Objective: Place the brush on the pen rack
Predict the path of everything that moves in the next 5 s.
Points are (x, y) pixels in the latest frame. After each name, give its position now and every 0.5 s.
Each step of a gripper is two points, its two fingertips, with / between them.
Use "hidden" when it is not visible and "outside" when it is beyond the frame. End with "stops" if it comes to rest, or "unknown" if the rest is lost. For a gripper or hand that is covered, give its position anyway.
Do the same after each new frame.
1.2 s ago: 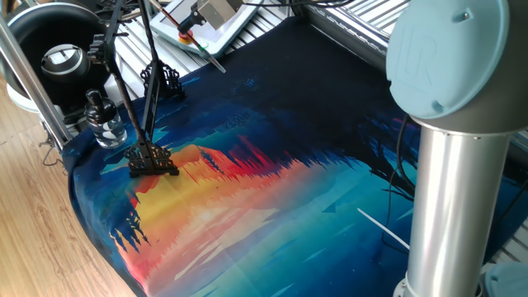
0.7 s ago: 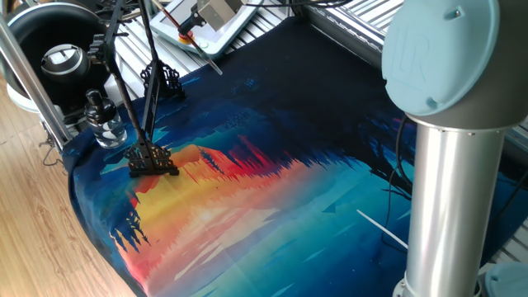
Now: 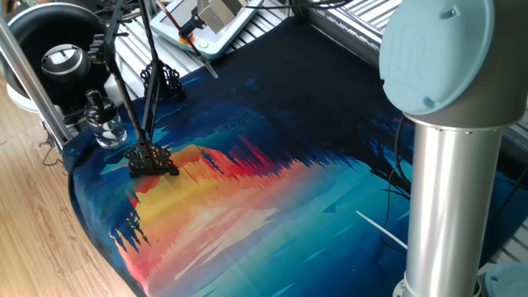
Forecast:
red-brown calligraphy brush: (183, 35) (180, 37) (175, 39) (171, 39) (167, 40) (162, 40) (156, 40) stops
gripper: (174, 27)/(175, 25) (170, 29)/(170, 28) (165, 31)/(165, 30) (161, 31)/(161, 30) (157, 32)/(158, 31) (154, 32)/(154, 31) (147, 31)/(147, 29) (144, 31)/(145, 27) (158, 40)/(158, 36) (187, 59)/(189, 51) (223, 67)/(228, 64)

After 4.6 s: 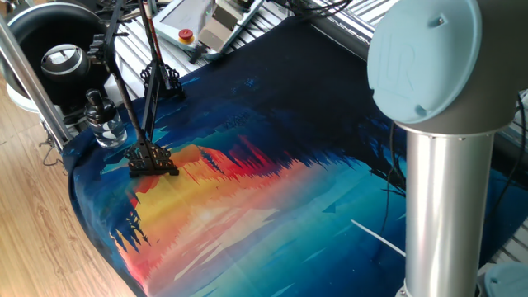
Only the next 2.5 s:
gripper: (189, 60)/(191, 53) (226, 67)/(231, 64) (250, 65)/(253, 64) (257, 64)/(260, 64) (259, 57)/(262, 57) (257, 59)/(260, 58)

